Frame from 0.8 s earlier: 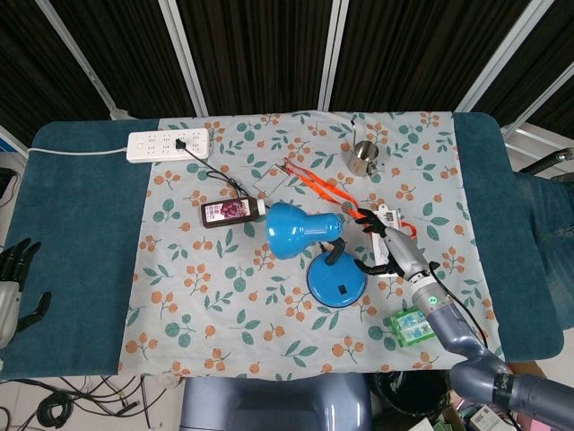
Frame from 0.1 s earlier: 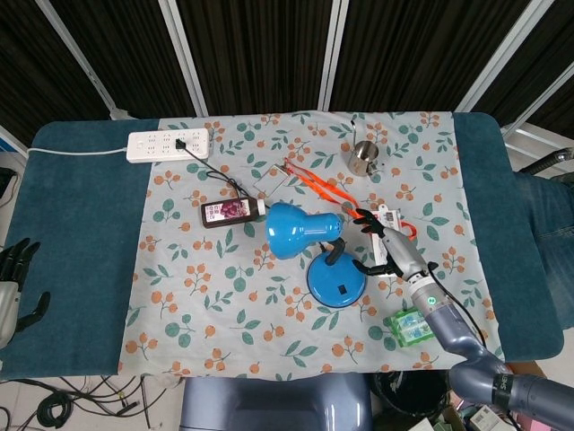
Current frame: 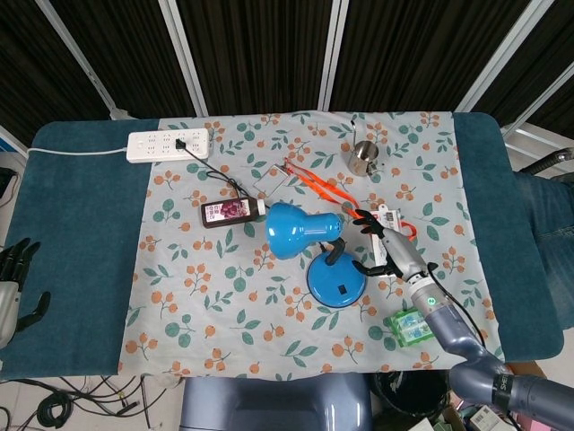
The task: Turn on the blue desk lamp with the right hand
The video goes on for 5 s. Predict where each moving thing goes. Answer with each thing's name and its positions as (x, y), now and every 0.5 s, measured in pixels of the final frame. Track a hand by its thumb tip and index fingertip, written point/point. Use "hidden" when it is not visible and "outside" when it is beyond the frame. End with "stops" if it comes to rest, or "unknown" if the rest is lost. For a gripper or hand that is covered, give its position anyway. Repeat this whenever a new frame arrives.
right robot hand: (353, 261)/(353, 222) (357, 265)/(356, 225) (368, 275)/(364, 236) (385, 299)/(373, 263) (372, 312)/(356, 286) (363, 313)/(344, 291) (360, 312)/(342, 290) (359, 314)/(341, 291) (360, 311)/(344, 285) (369, 295)/(359, 256) (436, 299)/(439, 249)

